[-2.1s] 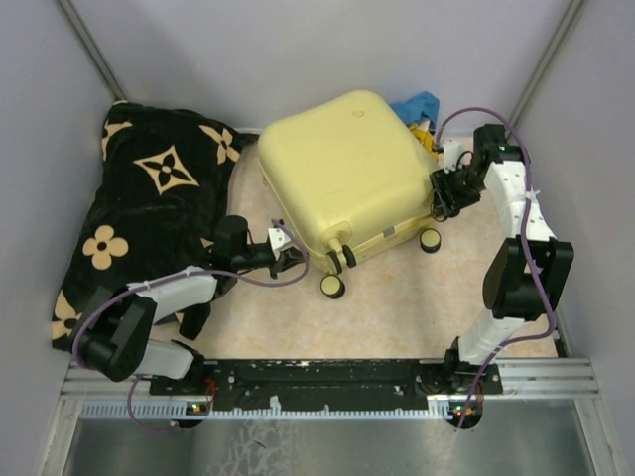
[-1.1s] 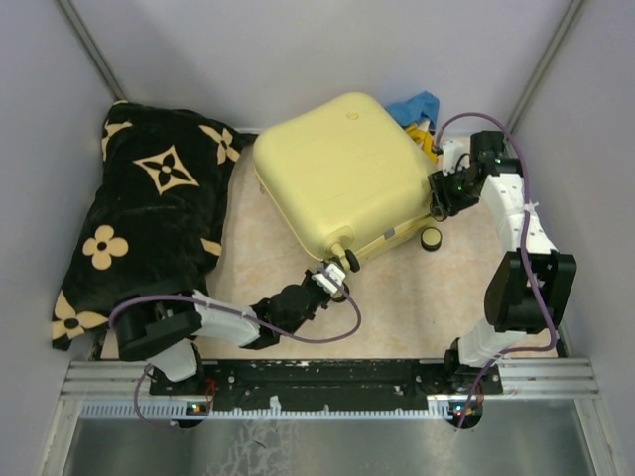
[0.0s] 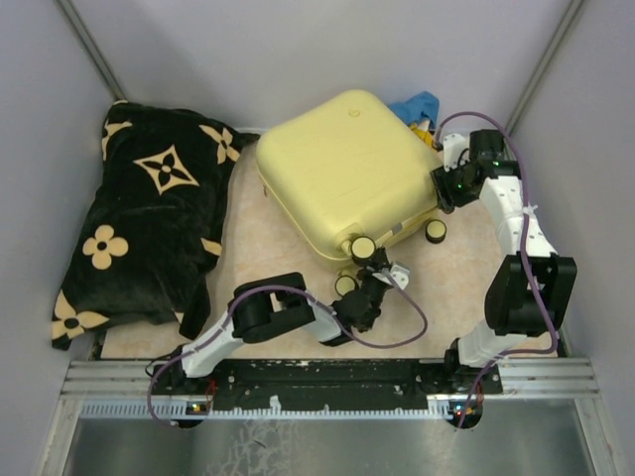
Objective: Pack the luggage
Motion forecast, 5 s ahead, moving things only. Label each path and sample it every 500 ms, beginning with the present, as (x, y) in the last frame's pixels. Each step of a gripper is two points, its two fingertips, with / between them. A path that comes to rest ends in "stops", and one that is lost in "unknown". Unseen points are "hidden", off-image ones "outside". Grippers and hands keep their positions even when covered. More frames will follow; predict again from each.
yellow hard-shell suitcase: (347, 177) (348, 175) (343, 175) (344, 175) (344, 176) (343, 173) (342, 170) (335, 168) stops
robot's left gripper: (384, 247)/(384, 247) (391, 243)/(397, 247) (395, 246)/(414, 274) (334, 160)/(350, 187) (230, 95)/(249, 100) (239, 121)/(254, 124) (251, 156)/(260, 163) (243, 156)/(255, 175) (268, 165)/(277, 187) (263, 165)/(274, 187) (262, 168)/(273, 189)
robot's right gripper: (439, 206)/(453, 199) (445, 202)/(461, 195) (429, 209)/(444, 203) (430, 214)/(450, 209) (448, 238)/(456, 242) (430, 237)/(435, 241) (426, 214)/(431, 217) (442, 208)/(456, 212) (438, 186)/(466, 176) (424, 180)/(440, 171) (432, 177)/(450, 165)

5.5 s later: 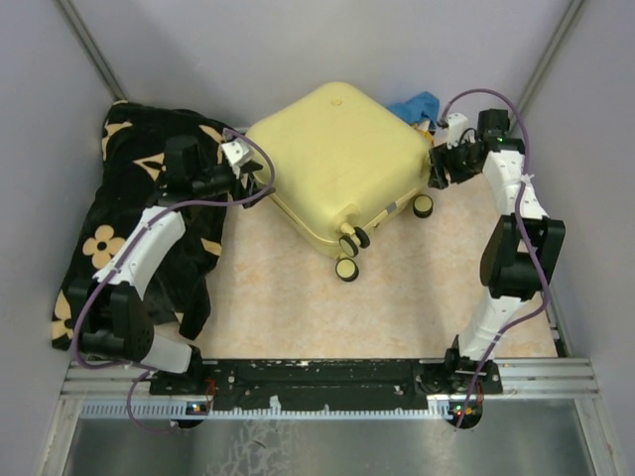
robot's left gripper: (264, 168)/(275, 189) (263, 172)/(276, 192) (263, 176)/(275, 196) (262, 181)/(274, 201) (261, 181)/(274, 201) (261, 181)/(274, 201) (260, 183)/(273, 203) (260, 182)/(272, 203) (262, 180)/(274, 202) (284, 182)/(292, 208) (362, 209)/(351, 244)
robot's right gripper: (429, 184)/(448, 176) (438, 171)/(468, 164) (377, 235)/(387, 233) (376, 229)/(383, 228) (397, 247)/(407, 245) (374, 232)/(386, 224) (366, 229)/(377, 221) (374, 234)/(385, 227) (372, 232)/(382, 227) (372, 229)/(372, 229) (374, 228)/(374, 228)

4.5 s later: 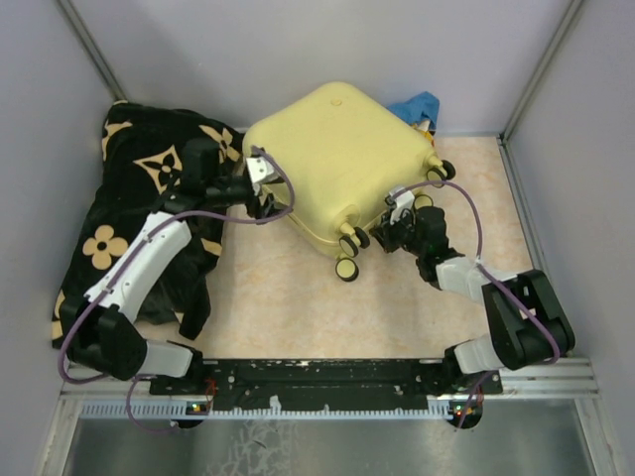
robot's left gripper: (285, 182)/(293, 209) (363, 209)/(351, 245) (372, 233)/(351, 262) (366, 232)/(353, 247) (364, 232)/(352, 246) (364, 232)/(352, 246) (355, 233)/(343, 247) (348, 236)/(336, 250) (346, 237)/(334, 251) (346, 239)/(333, 253) (330, 240)/(317, 254)
robot's right gripper: (372, 229)/(372, 229) (374, 228)/(374, 228) (374, 228)/(374, 228) (381, 226)/(381, 226) (387, 225)/(387, 225) (391, 223)/(391, 223) (377, 229)/(378, 229) (369, 236)/(369, 236) (352, 250)/(352, 250) (383, 233)/(383, 233) (458, 200)/(458, 200)

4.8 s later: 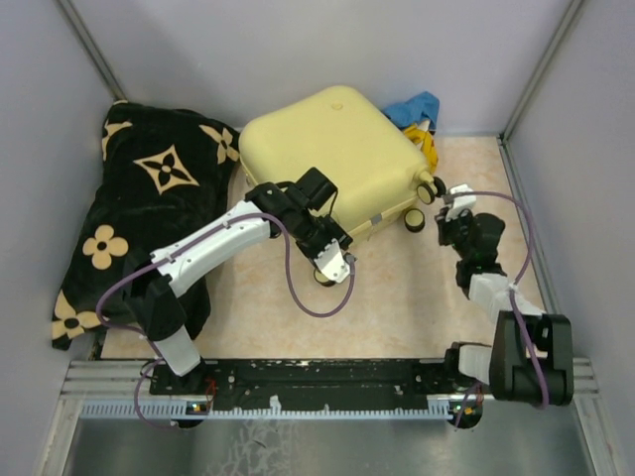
yellow hard-shell suitcase: (330, 172) (327, 172) (326, 172) (326, 172) (326, 172) (326, 172) (324, 170) (318, 164) stops
robot's left gripper: (337, 240)/(324, 254) (328, 240)/(315, 254) (328, 240)/(315, 254) (328, 240)/(315, 254) (328, 239)/(315, 254) (326, 240)/(314, 255) (320, 239)/(307, 254) (312, 230)/(299, 245) (310, 233)/(297, 247) (311, 229)/(298, 243) (284, 202)/(283, 237)
robot's right gripper: (435, 216)/(435, 216) (421, 204)/(437, 199) (364, 240)/(381, 231) (357, 232)/(370, 225) (357, 233)/(358, 232) (377, 227)/(377, 227) (414, 212)/(414, 212) (418, 192)/(418, 192) (412, 166)/(413, 166) (393, 152)/(393, 152) (390, 161)/(390, 161)

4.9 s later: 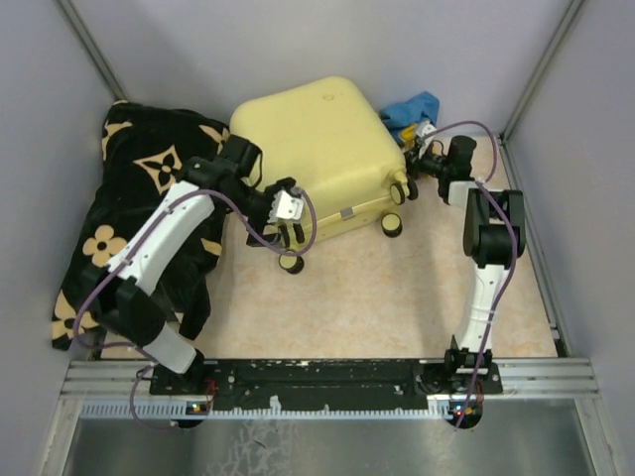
yellow hard-shell suitcase: (315, 163) (313, 168) (309, 176) (309, 184) (311, 184) (324, 184) (336, 183) stops
robot's left gripper: (292, 211)/(283, 246) (218, 153)/(241, 159) (238, 150)/(250, 157) (309, 142)/(313, 152) (279, 130)/(291, 144) (254, 147)/(264, 151) (281, 124)/(296, 134) (249, 187)/(266, 207) (282, 244)/(295, 268) (302, 247)/(311, 259) (295, 242)/(303, 256)
robot's right gripper: (390, 160)/(391, 160) (385, 172)/(385, 172) (376, 204)/(376, 204) (374, 232)/(374, 231) (372, 231)/(372, 231) (373, 235)/(373, 235) (369, 247)/(369, 247) (362, 246)/(362, 246) (361, 246)/(362, 246) (362, 246)/(363, 245) (380, 238)/(380, 238)

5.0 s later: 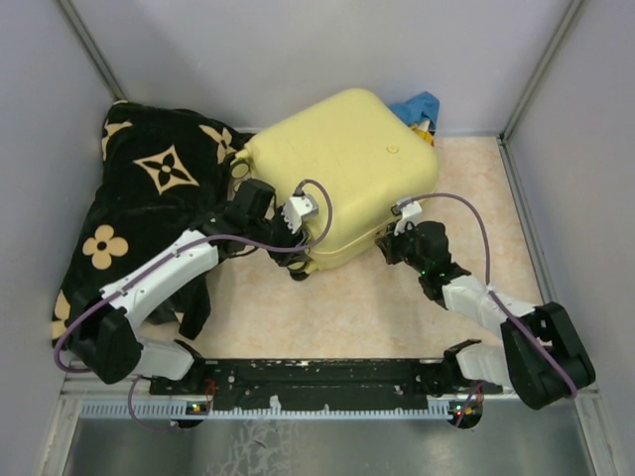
yellow hard-shell suitcase: (339, 180) (335, 186) (333, 188) (333, 187) (332, 186) (325, 191) (326, 197) (324, 199) stops
robot's left gripper: (295, 242)/(304, 257) (268, 240)/(273, 256) (261, 238)/(264, 256) (262, 239)/(264, 256) (258, 227)/(265, 252) (217, 190)/(234, 204) (256, 173)/(263, 176) (283, 126)/(290, 133) (181, 143)/(208, 138) (202, 201)/(220, 179) (214, 191)/(226, 166)
robot's right gripper: (379, 239)/(379, 239) (413, 232)/(413, 232) (431, 224)/(432, 224) (427, 192)/(428, 192) (412, 179)/(412, 179) (409, 193)/(409, 193) (406, 222)/(406, 222) (390, 248)/(390, 248) (378, 257)/(378, 257) stops

